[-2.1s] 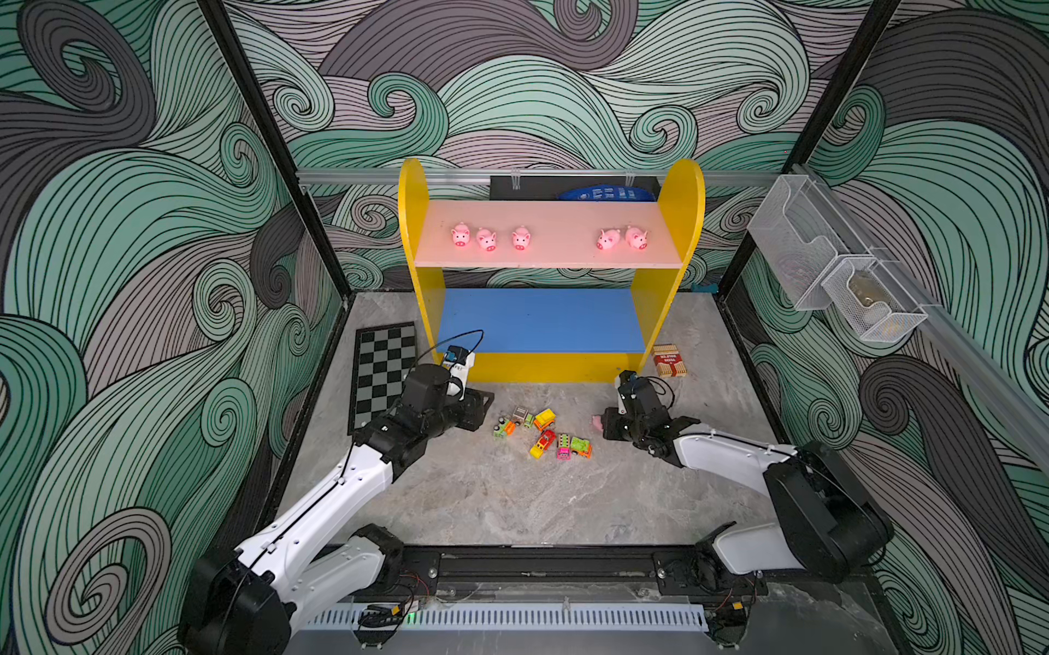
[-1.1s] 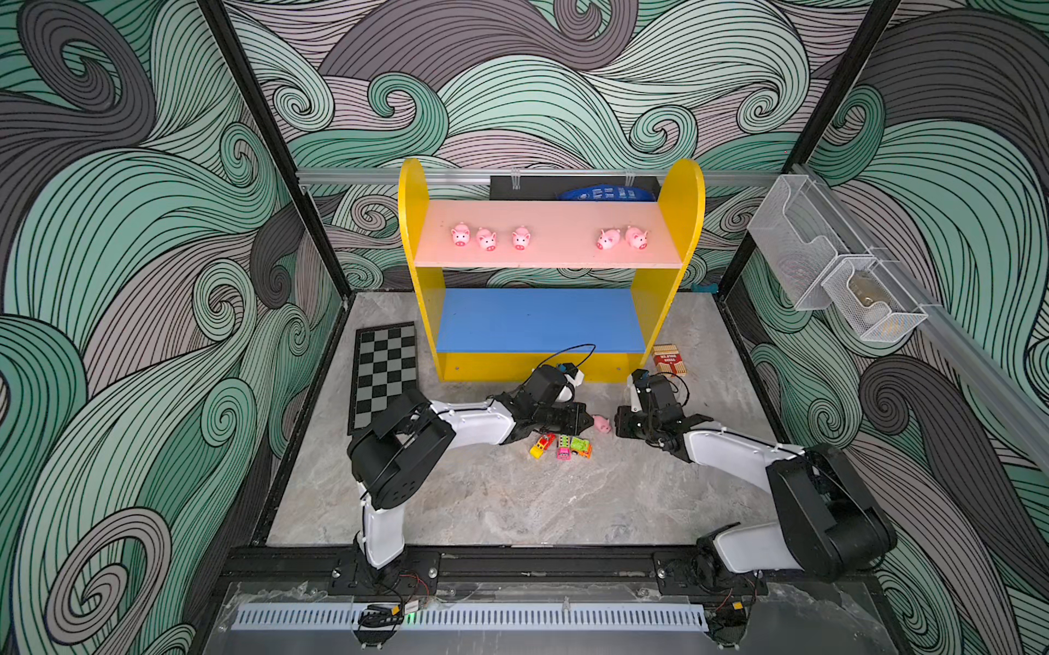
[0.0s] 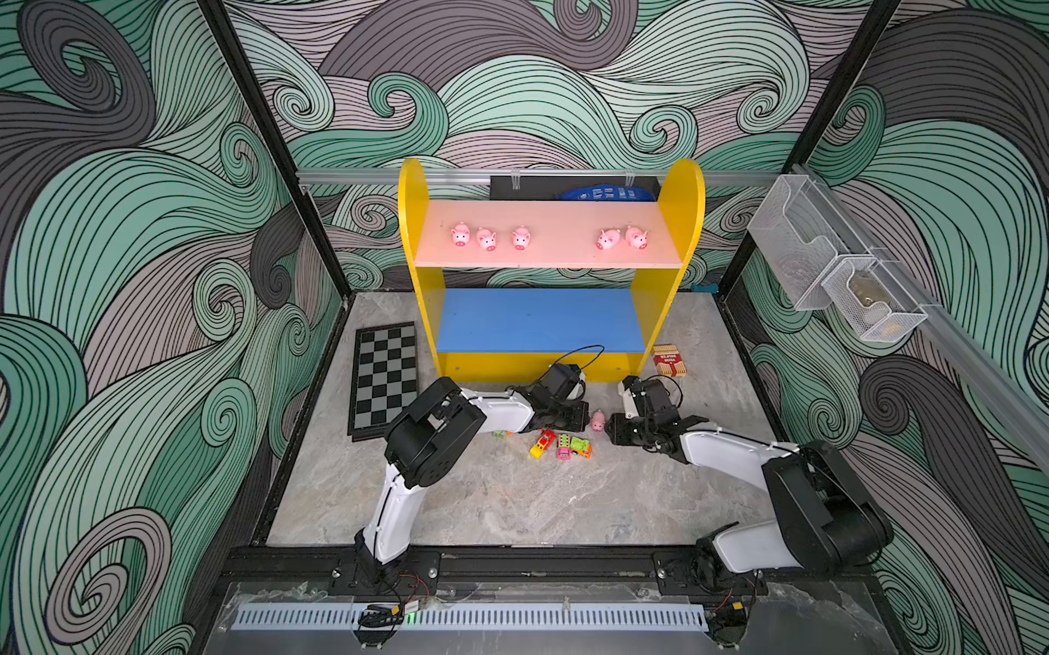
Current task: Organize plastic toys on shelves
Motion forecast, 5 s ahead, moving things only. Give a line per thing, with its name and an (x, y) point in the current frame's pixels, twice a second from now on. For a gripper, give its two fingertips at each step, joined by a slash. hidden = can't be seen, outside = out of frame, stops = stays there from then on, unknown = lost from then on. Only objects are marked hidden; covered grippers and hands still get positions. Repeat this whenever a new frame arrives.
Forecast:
pink toy pig: (597, 421) (597, 421) (597, 421) (595, 420) (590, 406) (582, 383) (573, 333) (560, 286) (551, 242) stops
left gripper: (590, 411)/(587, 419) (567, 386)/(562, 396) (498, 378)/(495, 388) (491, 381)/(488, 390) (486, 383)/(483, 392) (481, 384)/(479, 394) stops
right gripper: (605, 429)/(608, 419) (597, 426)/(601, 414) (593, 427)/(598, 414) (593, 425)/(598, 414) (590, 411)/(594, 402) (583, 389)/(588, 382) (576, 341)/(581, 334) (563, 295)/(568, 288) (551, 250)/(558, 244) stops

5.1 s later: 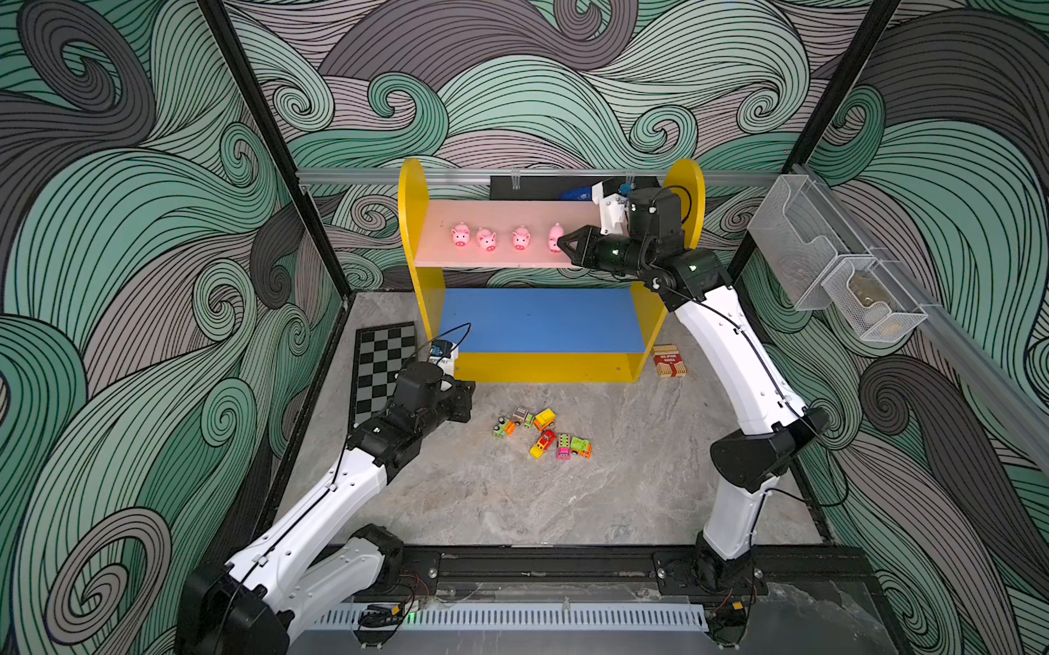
left gripper: (474, 382)/(475, 391) (474, 382)/(474, 391) (474, 382)/(474, 391) (472, 382)/(474, 391) (489, 396)/(486, 404) (505, 419)/(502, 427) (505, 419)/(502, 428) (500, 412)/(498, 422) (491, 408)/(493, 417) (488, 408)/(497, 416) (489, 410)/(505, 415)
right gripper: (556, 244)/(562, 237) (556, 244)/(564, 233) (556, 237)/(562, 228) (559, 273)/(566, 267) (568, 369)/(575, 363) (577, 413)/(582, 406) (572, 416)/(577, 409) stops

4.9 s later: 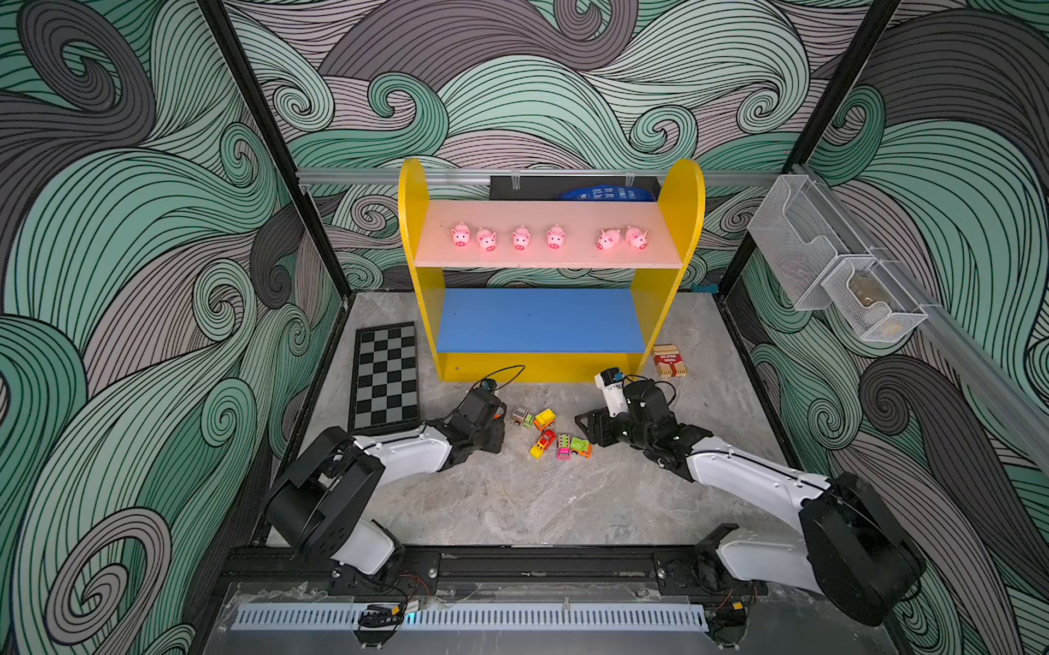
orange and green toy mixer truck: (495, 419) (496, 415) (492, 382) (487, 349) hidden hidden hidden hidden (469, 329) stops
left gripper: (488, 411)/(505, 416) (490, 407)/(505, 412) (485, 375)/(500, 380) (479, 341)/(494, 346) (473, 334)/(488, 337) (467, 327)/(482, 329) (462, 323)/(480, 325) (467, 341)/(484, 345) (495, 411)/(493, 419) (506, 425)/(503, 431) (512, 423)/(509, 430)
right gripper: (574, 421)/(579, 414) (578, 419)/(583, 413) (586, 421)/(590, 414) (588, 421)/(593, 414) (588, 421)/(593, 414) (587, 421)/(592, 414) (587, 421)/(592, 414) (584, 421)/(589, 414) (572, 421)/(577, 414) (543, 406)/(547, 399) (526, 404)/(531, 398)

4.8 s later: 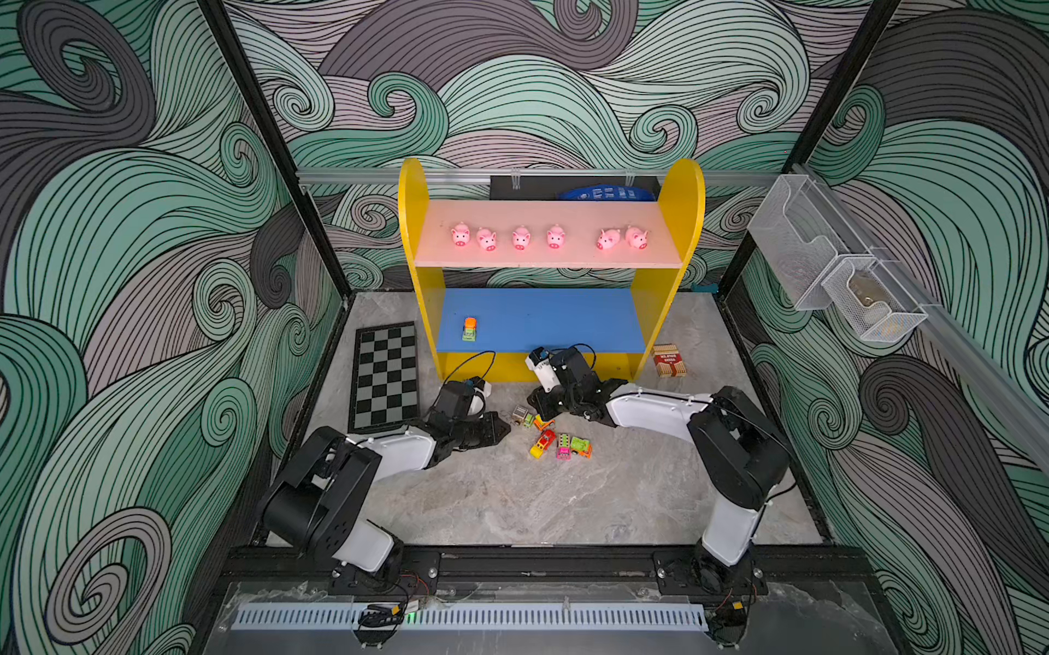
left gripper: (510, 426)/(506, 432) (516, 419)/(513, 426) (513, 416)/(510, 422) (509, 408)/(507, 416) (516, 406)/(524, 416) (514, 410)/(531, 418) (513, 414)/(529, 419) (513, 414)/(528, 419) (510, 409)/(525, 414) (508, 380)/(523, 385) (506, 341)/(520, 346)
right gripper: (528, 403)/(533, 396) (523, 406)/(528, 400) (523, 411)/(526, 404) (519, 411)/(523, 404) (546, 402)/(551, 396) (567, 403)/(572, 396) (569, 403)/(574, 397) (569, 404)/(574, 398) (582, 404)/(587, 399) (590, 410)/(595, 405) (592, 411)/(597, 406)

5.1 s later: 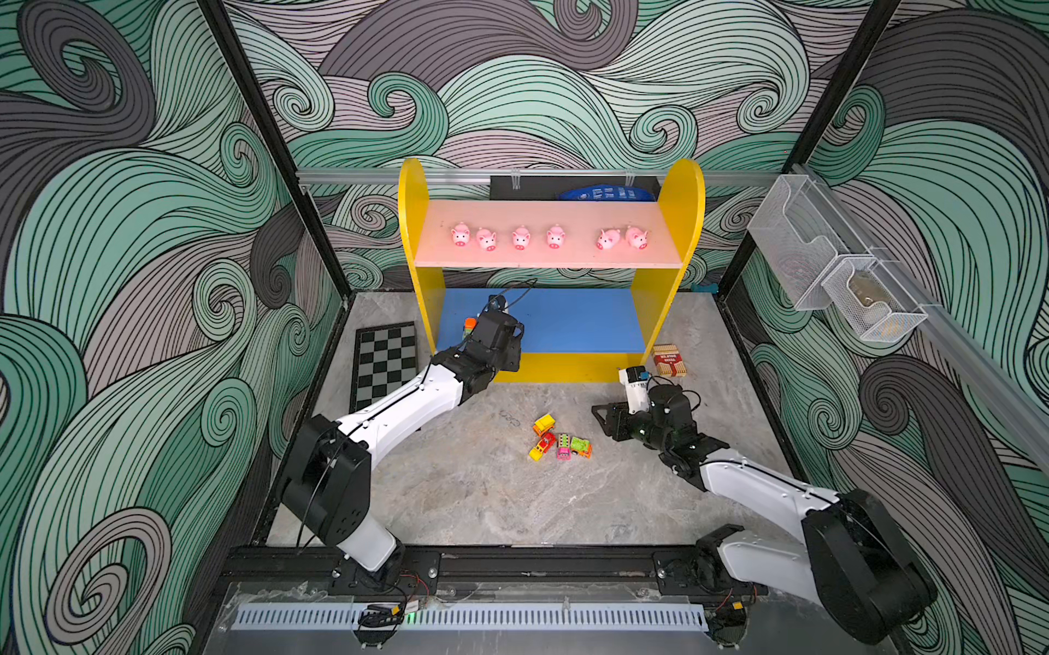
left gripper: (505, 332)/(520, 337) (496, 324)/(510, 327) (490, 324)/(505, 327) (488, 324)/(505, 327) (485, 323)/(508, 326) (494, 342)/(509, 348) (516, 400)/(516, 408) (526, 413)/(526, 421) (529, 414)/(529, 422) (520, 411)/(521, 420) (517, 408)/(520, 418)
right gripper: (592, 411)/(597, 406) (591, 411)/(596, 406) (590, 411)/(595, 406) (590, 411)/(595, 406) (590, 411)/(595, 406) (582, 415)/(587, 410) (566, 422)/(570, 416) (552, 429)/(557, 422) (546, 426)/(551, 419) stops

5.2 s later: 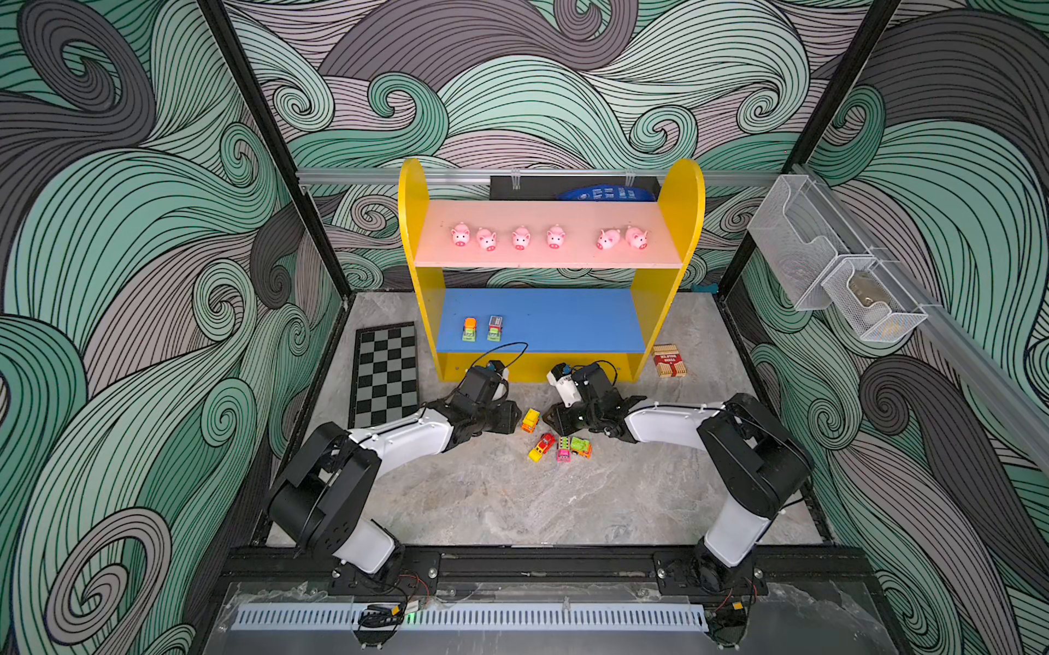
left gripper: (518, 408)/(521, 418) (526, 408)/(536, 420) (526, 410)/(540, 419) (523, 409)/(538, 415) (522, 395)/(537, 401) (526, 353)/(540, 359) (521, 329)/(536, 333) (517, 324)/(532, 327) stops
right gripper: (541, 419)/(546, 413) (549, 417)/(554, 410) (558, 418)/(562, 412) (568, 418)/(573, 411) (579, 416)/(584, 409) stops

